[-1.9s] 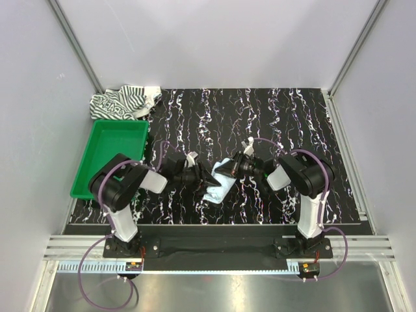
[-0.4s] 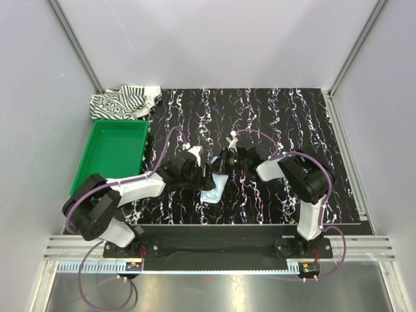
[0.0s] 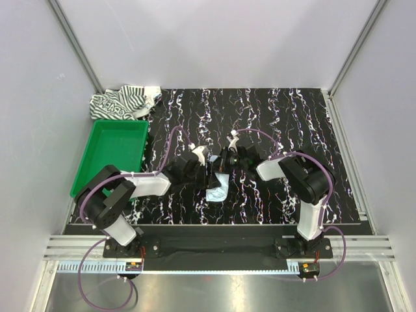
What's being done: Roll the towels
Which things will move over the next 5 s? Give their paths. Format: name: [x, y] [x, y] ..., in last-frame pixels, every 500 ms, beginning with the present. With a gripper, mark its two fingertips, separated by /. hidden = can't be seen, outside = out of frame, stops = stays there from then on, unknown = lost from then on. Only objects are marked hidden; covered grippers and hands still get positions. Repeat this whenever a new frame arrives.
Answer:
light blue rolled towel: [217, 179] [218, 179] [188, 155] [152, 139] [120, 142] [120, 140] [122, 136] [123, 133] [124, 130] stops
green plastic tray: [110, 159] [110, 159] [110, 159] [110, 159] [110, 159] [110, 159] [111, 158] [111, 155] [112, 153] stops
robot's left gripper: [211, 184]/[220, 185] [216, 184]/[218, 184] [201, 183]/[203, 183] [142, 141]/[145, 139] [122, 146]/[123, 144] [127, 148]/[127, 146] [128, 135]/[129, 133] [131, 136]/[131, 124] [126, 138]/[128, 120] [128, 93]/[139, 77] [132, 106]/[146, 96]
robot's right gripper: [208, 169]/[208, 169] [209, 167]/[212, 168] [234, 124]/[247, 129] [243, 145]/[256, 149] [244, 159]/[256, 162] [241, 162]/[252, 165] [239, 164]/[251, 167] [240, 164]/[252, 167] [244, 166]/[256, 169] [244, 169]/[256, 172] [245, 169]/[257, 172]

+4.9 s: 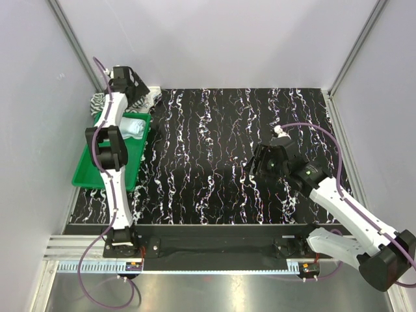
green and white striped towel: [125, 101] [125, 101] [125, 101] [145, 95] [190, 105] [227, 156] [227, 161] [226, 161] [232, 153] [238, 146] [237, 147]
robot's left gripper: [132, 104]/[146, 93] [135, 105]/[146, 99] [142, 103]/[142, 103] [157, 79]/[157, 79] [200, 85]/[200, 85] [198, 161]/[218, 165] [167, 147]/[188, 146] [169, 144]/[187, 140] [185, 140]/[185, 140] [178, 144]/[178, 144] [177, 155]/[177, 155]
robot's right gripper: [245, 169]/[257, 172] [245, 172]/[257, 175] [243, 175]/[255, 178] [244, 172]/[256, 175] [263, 160]/[277, 166] [263, 171]/[280, 180] [249, 187]/[265, 195] [247, 194]/[262, 202] [259, 191]/[259, 191] [292, 142]/[297, 147] [291, 148]/[306, 160]

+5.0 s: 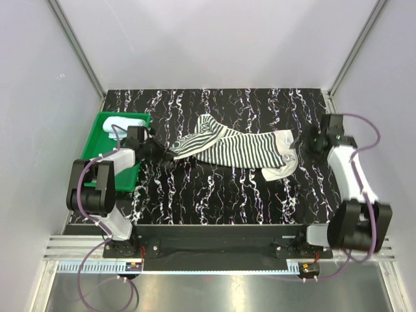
green and white striped towel: [237, 147] [237, 147] [237, 147] [237, 147] [233, 144] [240, 139] [256, 138] [270, 139] [287, 116] [295, 117] [296, 125]
robot's left gripper: [177, 155]/[177, 155] [179, 156]/[179, 156] [179, 156]/[179, 156] [180, 155]/[180, 155] [178, 141]/[178, 141] [156, 110]/[156, 110] [156, 110]/[157, 94] [183, 135]/[197, 128] [208, 155]/[223, 155] [231, 179]/[250, 186] [248, 182]/[267, 194]
robot's right gripper: [291, 148]/[306, 160] [264, 177]/[277, 186] [264, 175]/[273, 181] [269, 176]/[269, 176] [285, 147]/[285, 147] [334, 111]/[334, 111] [335, 115]/[335, 115] [323, 114]/[323, 114] [341, 34]/[341, 34] [317, 57]/[317, 57] [323, 56]/[323, 56]

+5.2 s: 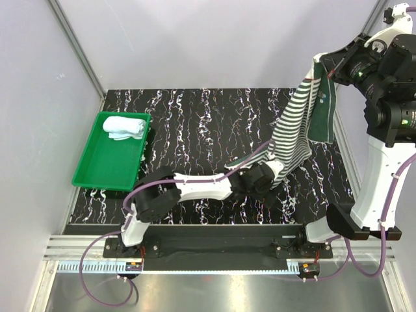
green and white striped towel: [296, 125] [296, 125] [274, 129] [238, 136] [264, 147] [259, 150] [260, 150] [260, 150] [266, 154] [247, 142] [232, 100]
robot's left gripper: [257, 184]/[274, 199] [269, 179]/[281, 189] [253, 178]/[253, 178] [186, 102]/[200, 107] [179, 151]/[198, 157] [210, 187]/[226, 188] [227, 187]/[238, 184] [229, 185]/[230, 185] [202, 167]/[202, 167] [162, 107]/[162, 107] [135, 118]/[136, 118]
robot's right gripper: [323, 57]/[323, 57] [321, 63]/[321, 63] [330, 67]/[330, 67] [321, 92]/[321, 92] [311, 106]/[311, 106] [307, 110]/[307, 110] [307, 110]/[307, 110] [308, 110]/[308, 110] [322, 115]/[322, 115] [316, 95]/[316, 95] [324, 107]/[324, 107]

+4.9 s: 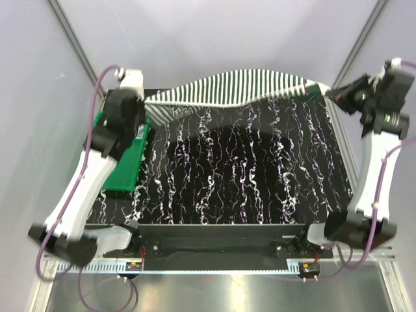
green and white striped towel: [231, 93] [235, 149] [239, 151] stops
robot's left gripper: [137, 109]/[137, 109] [136, 152]/[144, 151] [153, 153]/[166, 151] [168, 165]/[180, 164] [167, 172]/[178, 170] [162, 180]/[173, 176] [156, 182]/[170, 178] [151, 182]/[165, 174] [159, 176]/[163, 173] [162, 174]/[162, 174] [163, 173]/[163, 173]
robot's right gripper: [327, 94]/[327, 94] [314, 155]/[320, 168] [317, 141]/[324, 155] [301, 133]/[307, 140] [303, 134]/[310, 140] [305, 123]/[311, 129] [291, 114]/[300, 121] [304, 96]/[319, 106] [316, 128]/[328, 140] [326, 156]/[336, 170] [320, 174]/[327, 185]

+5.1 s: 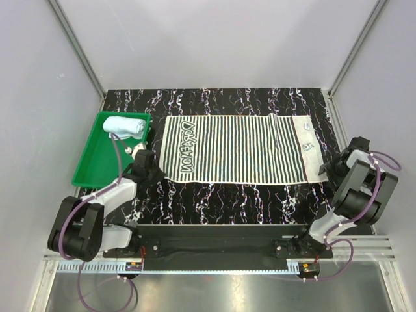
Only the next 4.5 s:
green and white striped towel: [242, 150] [241, 150] [236, 153] [229, 159] [229, 161] [229, 161] [228, 161] [229, 161] [231, 161] [234, 162]
robot's left gripper: [163, 174]/[163, 174] [163, 173]/[163, 173] [155, 169]/[155, 169] [148, 174]/[148, 174] [156, 180]/[156, 180] [158, 176]/[158, 176] [158, 176]/[158, 176] [157, 176]/[157, 176] [156, 178]/[156, 178] [157, 180]/[157, 180]
robot's right gripper: [320, 175]/[326, 185] [321, 176]/[321, 176] [340, 149]/[340, 149] [316, 161]/[325, 178] [308, 173]/[318, 186] [316, 177]/[320, 183] [310, 174]/[318, 183] [310, 178]/[310, 178] [312, 167]/[312, 167] [326, 166]/[326, 166]

